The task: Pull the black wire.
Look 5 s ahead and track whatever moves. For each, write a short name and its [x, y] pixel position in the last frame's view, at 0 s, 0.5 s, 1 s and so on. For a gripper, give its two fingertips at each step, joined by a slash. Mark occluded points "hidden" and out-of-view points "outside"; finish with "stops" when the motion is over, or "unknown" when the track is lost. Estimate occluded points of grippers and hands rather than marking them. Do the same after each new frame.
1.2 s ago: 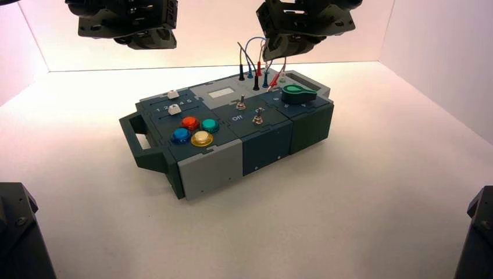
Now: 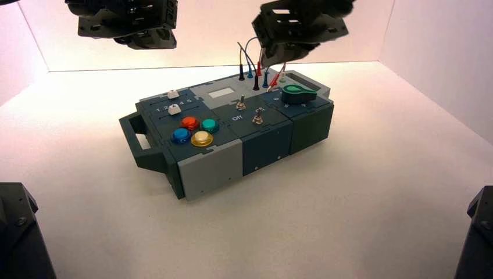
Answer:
black wire with plugs: [248, 66] [248, 66] [248, 66] [248, 66] [248, 66] [248, 66] [248, 61] [248, 57] [248, 55] [250, 62] [250, 62]
robot's right gripper: [266, 61]/[266, 61] [259, 62]/[261, 61] [251, 68]/[273, 65] [245, 68]/[266, 64] [250, 72]/[271, 68] [251, 75]/[265, 72] [256, 74]/[258, 74] [255, 71]/[257, 70] [254, 50]/[257, 50] [242, 51]/[268, 48] [249, 16]/[277, 15]

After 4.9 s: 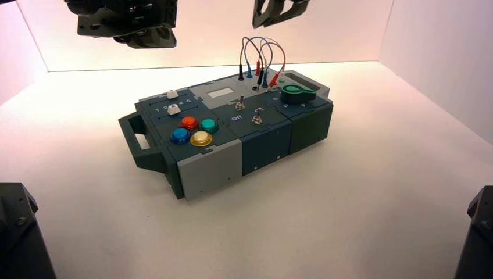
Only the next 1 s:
robot's left gripper: [168, 41]/[168, 41] [168, 41]/[168, 41] [160, 24]/[160, 24]
robot's right gripper: [245, 20]/[273, 19] [306, 23]/[334, 23] [334, 24]/[363, 24]

